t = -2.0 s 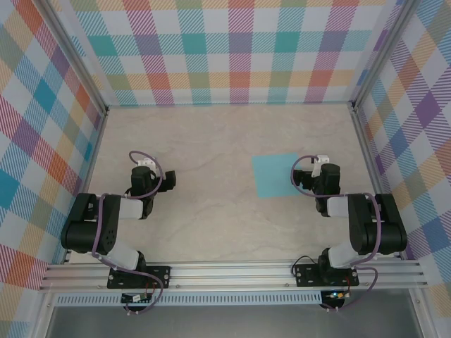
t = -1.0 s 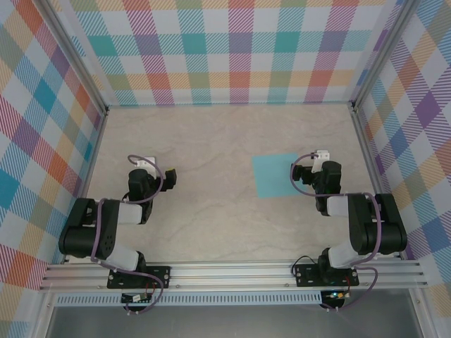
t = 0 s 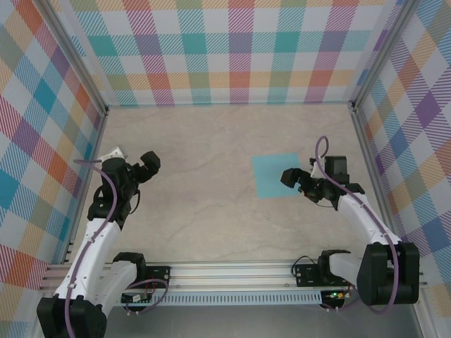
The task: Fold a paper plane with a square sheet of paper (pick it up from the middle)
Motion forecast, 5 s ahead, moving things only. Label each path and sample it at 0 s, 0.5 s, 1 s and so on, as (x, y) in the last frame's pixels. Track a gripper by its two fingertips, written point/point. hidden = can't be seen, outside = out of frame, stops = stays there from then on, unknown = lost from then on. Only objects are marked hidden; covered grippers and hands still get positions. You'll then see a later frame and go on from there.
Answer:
light blue paper sheet: (278, 175) (278, 175) (276, 176) (268, 178) (265, 181) (263, 183) (263, 188) (261, 193) (257, 198) (255, 201) (255, 201)
robot's left gripper: (132, 168)/(152, 155) (138, 178)/(158, 165) (140, 188)/(161, 175) (142, 189)/(162, 177) (158, 190)/(176, 178) (172, 191)/(190, 182) (180, 198)/(199, 190) (178, 195)/(197, 187) (176, 196)/(196, 189) (178, 198)/(198, 190) (180, 199)/(199, 192)
robot's right gripper: (282, 178)/(298, 188) (269, 178)/(283, 187) (258, 173)/(273, 182) (244, 182)/(260, 188) (257, 179)/(276, 184) (257, 190)/(275, 194) (255, 188)/(275, 191) (249, 188)/(268, 187) (241, 200)/(263, 196) (242, 199)/(266, 198) (240, 201)/(265, 201)

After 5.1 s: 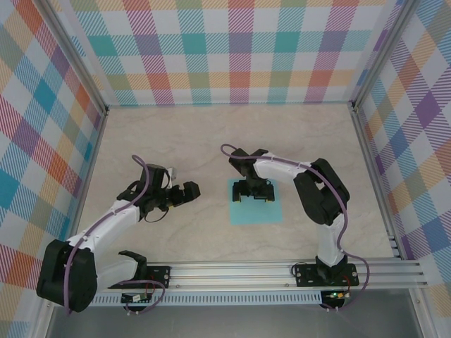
light blue paper sheet: (255, 201) (255, 201) (255, 201) (255, 200) (255, 200) (255, 200) (255, 199) (253, 194) (235, 186) (247, 196) (247, 198)
robot's left gripper: (180, 200)/(199, 193) (179, 205)/(198, 197) (179, 205)/(198, 197) (180, 207)/(199, 198) (185, 204)/(203, 196) (188, 205)/(207, 198) (188, 203)/(207, 196) stops
robot's right gripper: (240, 201)/(265, 201) (241, 202)/(263, 201) (240, 201)/(262, 200) (241, 201)/(265, 199) (242, 201)/(264, 200) (243, 201)/(262, 199) (247, 200)/(259, 199) (248, 194)/(254, 194) (234, 185)/(240, 187) (246, 194)/(252, 198) (246, 196)/(252, 199)

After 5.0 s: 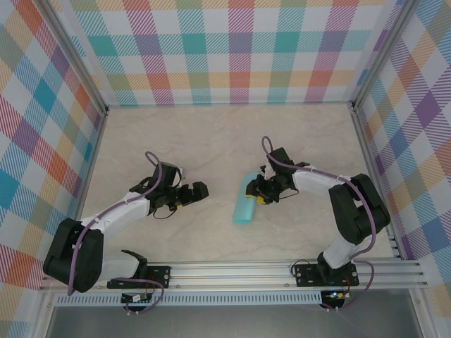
robot's left gripper: (188, 201)/(207, 194) (188, 202)/(207, 194) (189, 203)/(208, 195) (193, 204)/(212, 197) (196, 203)/(215, 196) (195, 200)/(214, 193) (194, 199)/(214, 193) (194, 199)/(214, 193) (198, 198)/(213, 192) (210, 201)/(217, 198) (231, 201)/(231, 201)
robot's right gripper: (246, 196)/(252, 199) (239, 194)/(245, 198) (241, 200)/(250, 205) (250, 202)/(262, 207) stops

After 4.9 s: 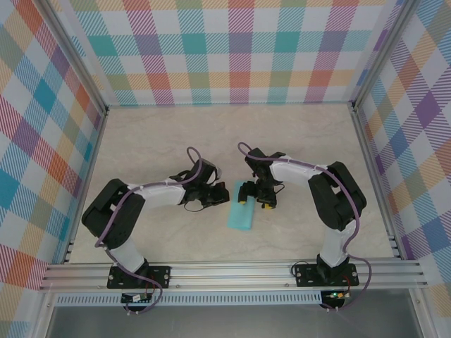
robot's left gripper: (229, 199)/(229, 199) (237, 203)/(237, 203) stops
robot's right gripper: (245, 204)/(264, 208) (245, 204)/(264, 208) (244, 203)/(263, 207) (257, 192)/(266, 195) (251, 195)/(251, 195) (250, 200)/(250, 200) (248, 202)/(249, 202) (250, 205)/(251, 205) (253, 209)/(254, 209) (250, 206)/(252, 207) (250, 214)/(251, 214)

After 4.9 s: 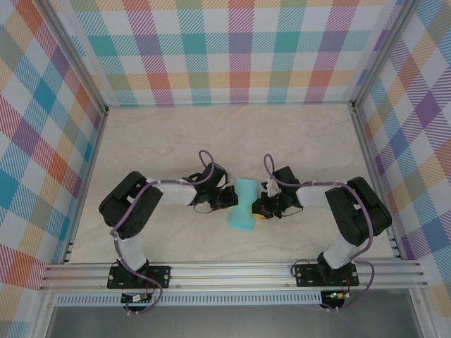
robot's right gripper: (250, 214)/(251, 214) (249, 215)/(249, 215) (250, 221)/(251, 221) (251, 227)/(252, 227) (251, 224)/(252, 224) (253, 229)/(254, 229) (247, 221)/(248, 222) (249, 226)/(250, 226) (249, 206)/(250, 206) (251, 210)/(252, 211) (252, 203)/(253, 203)

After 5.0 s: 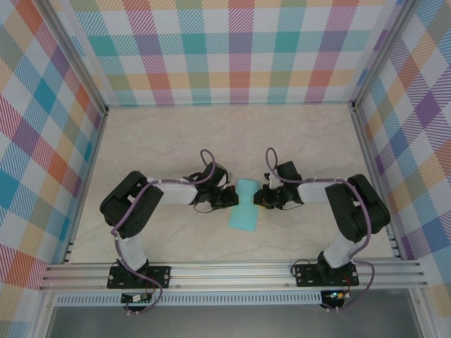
robot's right gripper: (252, 203)/(253, 203) (251, 195)/(252, 195) (252, 195)/(253, 196) (253, 189)/(254, 189) (253, 182)/(254, 182) (255, 184)/(255, 184) (255, 183)/(255, 183) (256, 183)/(256, 183) (255, 183)/(256, 184) (256, 190)/(257, 190) (256, 184)/(257, 184)

